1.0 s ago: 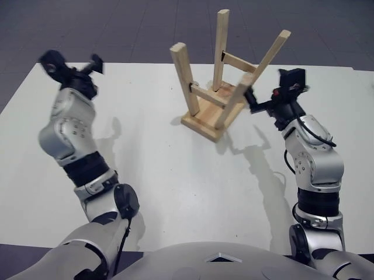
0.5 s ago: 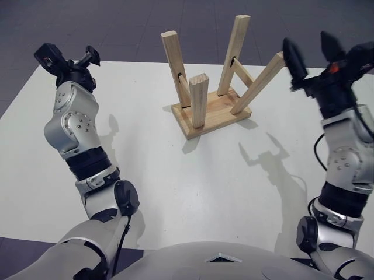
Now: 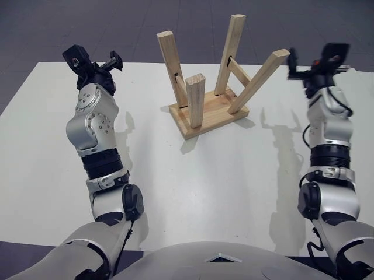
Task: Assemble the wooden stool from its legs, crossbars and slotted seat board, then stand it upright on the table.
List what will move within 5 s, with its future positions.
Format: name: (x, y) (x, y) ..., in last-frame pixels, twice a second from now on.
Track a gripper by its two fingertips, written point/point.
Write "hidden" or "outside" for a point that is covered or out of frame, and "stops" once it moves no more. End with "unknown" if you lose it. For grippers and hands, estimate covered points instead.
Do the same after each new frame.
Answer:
wooden stool: (211, 86) (203, 88) (198, 89) (199, 89) (200, 89) (199, 89) (199, 88) (199, 87) (200, 87) (201, 87) (203, 99)
left gripper: (113, 52)/(76, 55) (113, 53)/(76, 56) (115, 56)/(79, 58) (119, 59)/(84, 61) (126, 62)/(91, 64) (131, 64)/(96, 66) (132, 66)/(97, 68) (134, 59)/(101, 53) (149, 60)/(125, 48) (163, 71)/(152, 62) (165, 85)/(160, 78)
right gripper: (292, 48)/(332, 48) (282, 55)/(320, 55) (277, 21)/(320, 23) (236, 11)/(277, 9) (209, 8)/(247, 6) (219, 0)/(260, 0) outside outside (246, 87)/(265, 61) (236, 93)/(249, 76) (239, 105)/(249, 94)

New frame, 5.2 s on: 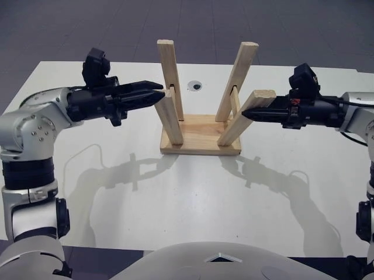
wooden stool: (204, 107) (191, 108) (200, 125) (195, 121) (195, 121) (195, 121) (194, 120) (194, 119) (192, 104) (190, 78) (200, 62)
left gripper: (165, 94)/(163, 87) (155, 28)/(153, 36) (175, 59)/(162, 60) (177, 42)/(152, 39) (126, 17)/(85, 9) (160, 122)/(133, 96) (162, 133)/(143, 114) (165, 145)/(154, 131) (161, 114)/(154, 109) (151, 56)/(147, 60) (158, 22)/(155, 30)
right gripper: (241, 113)/(250, 103) (220, 56)/(224, 62) (208, 65)/(215, 67) (210, 57)/(215, 61) (273, 32)/(304, 26) (257, 131)/(272, 106) (246, 137)/(257, 116) (235, 143)/(241, 126) (233, 110)/(236, 103) (236, 51)/(239, 58) (256, 13)/(284, 5)

